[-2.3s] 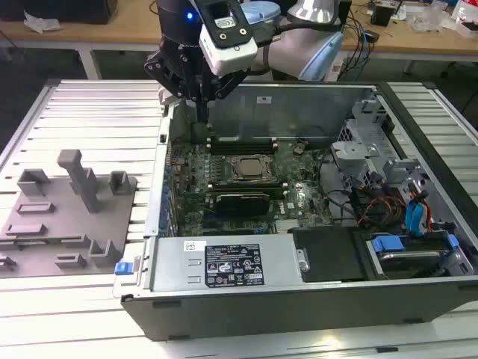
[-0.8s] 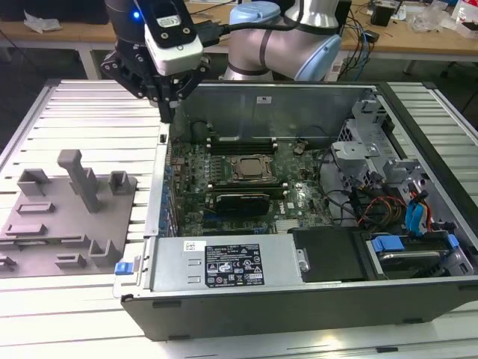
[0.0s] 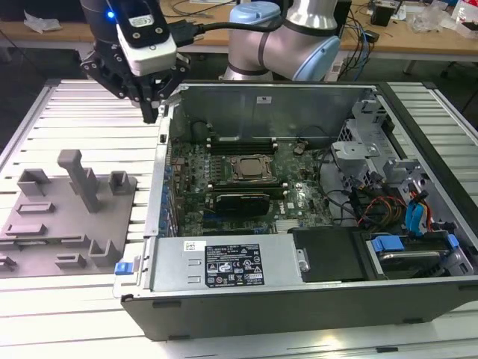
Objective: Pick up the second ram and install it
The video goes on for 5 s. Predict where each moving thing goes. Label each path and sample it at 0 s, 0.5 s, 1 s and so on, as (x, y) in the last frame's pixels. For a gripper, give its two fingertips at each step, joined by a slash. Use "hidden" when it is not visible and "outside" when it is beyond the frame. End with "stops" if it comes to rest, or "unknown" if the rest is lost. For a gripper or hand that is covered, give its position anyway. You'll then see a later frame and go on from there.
black robot gripper: (147, 123)/(152, 123) (134, 123)/(139, 123) (121, 123)/(126, 123) (109, 123)/(114, 123) (98, 123)/(103, 123) (86, 123)/(91, 123) (75, 123)/(80, 123) (66, 123)/(72, 123) (56, 123)/(62, 123) (38, 124)/(44, 124) (26, 124)/(31, 124)

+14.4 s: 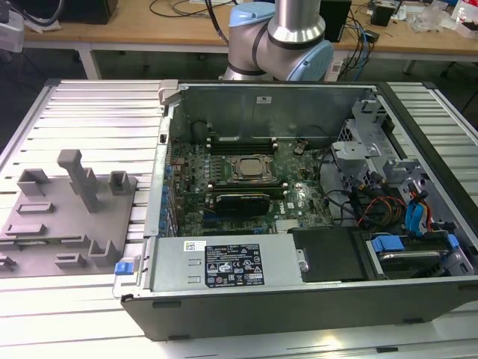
black robot gripper: outside outside outside outside (0, 169)/(7, 156) (2, 173)/(9, 160) (5, 180)/(13, 167) (9, 191)/(17, 177) (14, 197)/(21, 182) (18, 203)/(26, 189) (23, 212)/(30, 198)

